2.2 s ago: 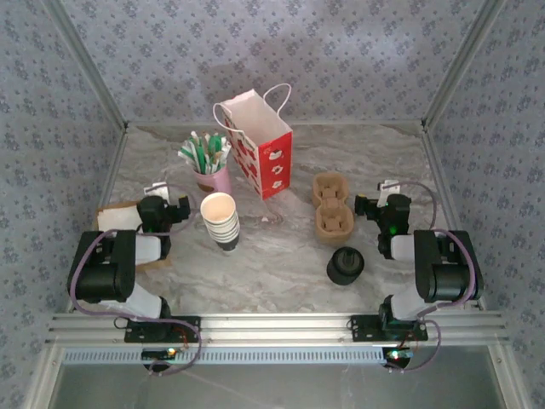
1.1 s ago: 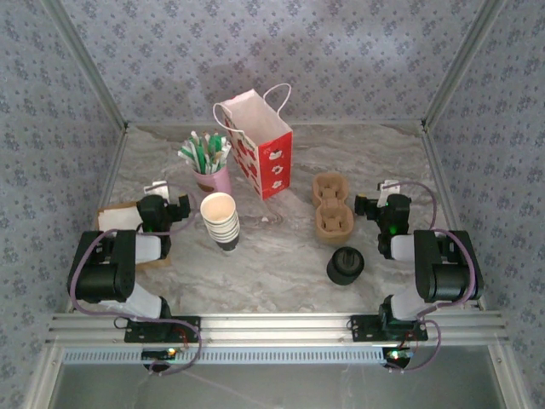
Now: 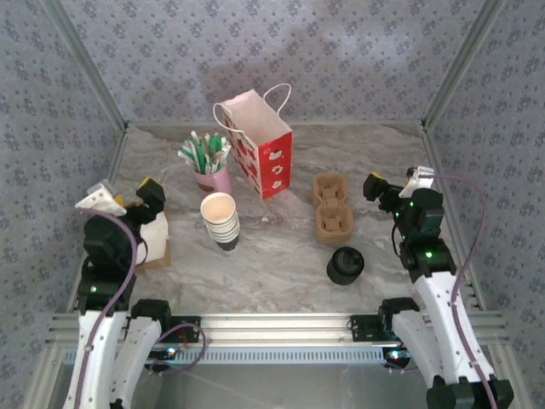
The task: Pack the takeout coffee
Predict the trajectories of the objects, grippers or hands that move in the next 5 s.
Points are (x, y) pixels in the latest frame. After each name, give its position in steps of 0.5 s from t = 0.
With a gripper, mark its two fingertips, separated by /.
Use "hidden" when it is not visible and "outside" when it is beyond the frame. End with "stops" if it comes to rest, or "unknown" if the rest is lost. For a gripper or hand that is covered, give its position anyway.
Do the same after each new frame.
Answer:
green paper cup: (219, 212) (219, 212) (219, 212) (219, 212) (219, 212) (219, 212) (218, 213) (217, 215) (216, 216) (215, 207) (230, 193)
robot's left gripper: (122, 195)/(150, 179) (139, 230)/(161, 213) (166, 228)/(183, 211) (185, 235)/(193, 224) (193, 235)/(200, 225) (194, 235)/(201, 226) (194, 235)/(201, 226) (194, 235)/(201, 226) (194, 237)/(201, 228) (194, 238)/(202, 229) (189, 233)/(199, 222)
robot's right gripper: (373, 175)/(404, 183) (358, 194)/(378, 204) (291, 203)/(312, 201) (247, 204)/(263, 196) (230, 199)/(241, 194) (228, 201)/(238, 196) (228, 202)/(236, 198) (231, 201)/(233, 200) (228, 203)/(228, 202) (228, 197)/(228, 196) (238, 173)/(239, 173)

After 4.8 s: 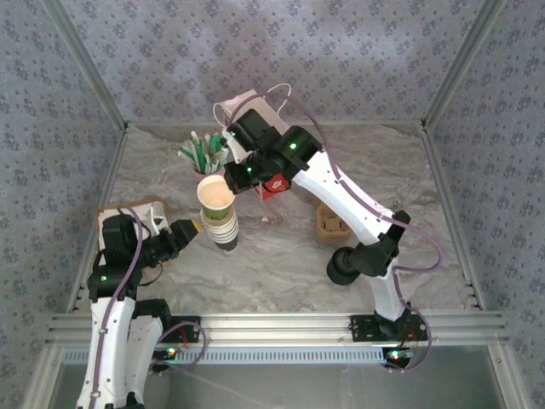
green paper cup: (216, 198) (251, 186) (267, 220) (283, 254) (273, 261) stops
robot's left gripper: (193, 235)/(200, 226) (175, 219)/(192, 205) (206, 202)/(231, 197) (241, 207)/(270, 211) (231, 215)/(260, 219) (228, 218)/(257, 222) (258, 228)/(287, 239) (278, 236)/(307, 249) stops
robot's right gripper: (231, 183)/(232, 183) (268, 174)/(269, 173) (300, 219)/(301, 219) (296, 243)/(297, 242) (285, 251)/(292, 248) (285, 245)/(313, 235) (337, 236)/(372, 238) (342, 249)/(376, 254) (335, 254)/(367, 258) (334, 256)/(364, 260) (335, 257)/(363, 261)

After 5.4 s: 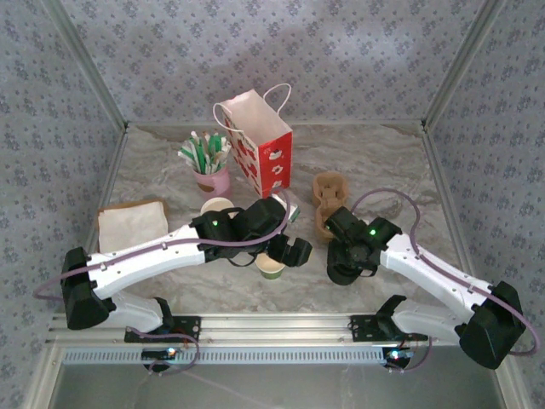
robot's left gripper: (277, 236)/(306, 250) (276, 236)/(305, 250) (274, 236)/(303, 250) (274, 236)/(303, 250) (287, 242)/(304, 250) (306, 260)/(316, 264) (317, 272)/(326, 275) (321, 279)/(330, 281) stops
robot's right gripper: (336, 258)/(362, 261) (337, 258)/(361, 261) (337, 257)/(361, 259) (336, 259)/(359, 262) (337, 258)/(360, 263) (337, 260)/(361, 266) (339, 259)/(362, 267) (339, 261)/(361, 269) stops

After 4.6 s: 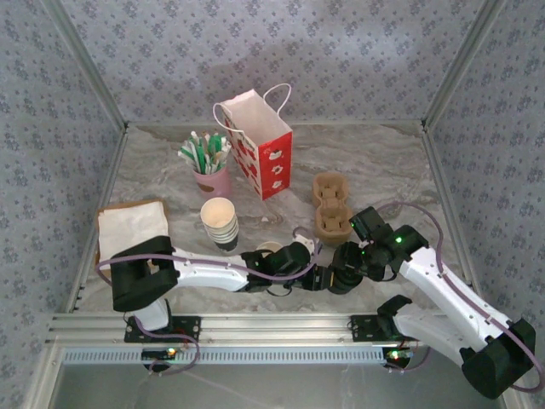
black cup lid: (349, 257) (349, 258) (349, 258) (350, 258) (350, 258) (350, 258) (354, 252) (341, 253) (304, 253) (280, 254) (272, 255)
robot's left gripper: (322, 277)/(331, 278) (322, 277)/(332, 279) (322, 276)/(333, 278) (324, 275)/(332, 277) (323, 276)/(331, 278) (319, 279)/(328, 280) (317, 269)/(334, 273) (277, 239)/(304, 249) (227, 238)/(254, 244) (210, 249)/(237, 253) (210, 252)/(237, 255)
robot's right gripper: (339, 264)/(361, 272) (339, 264)/(361, 272) (339, 265)/(360, 273) (339, 264)/(360, 273) (339, 265)/(359, 274) (338, 265)/(358, 274) (343, 257)/(364, 265) (333, 249)/(355, 253) (293, 249)/(316, 245) (268, 255)/(290, 246) (261, 255)/(282, 245)

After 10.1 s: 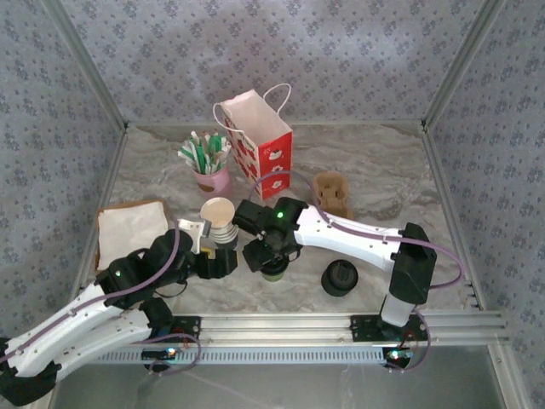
robot's left gripper: (213, 253)/(237, 255) (231, 250)/(238, 251) (267, 256)/(271, 257) (272, 257)/(275, 258) (270, 257)/(272, 258) (269, 257)/(270, 258) (268, 258)/(270, 258) (261, 256)/(267, 257) (249, 250)/(257, 251) (256, 257)/(261, 257) (259, 256)/(264, 257)
robot's right gripper: (258, 262)/(285, 248) (279, 252)/(297, 246) (292, 253)/(292, 253) (286, 250)/(287, 250) (285, 252)/(286, 252) (285, 252)/(285, 252) (284, 252)/(285, 252) (281, 248)/(282, 248) (273, 248)/(274, 248) stops

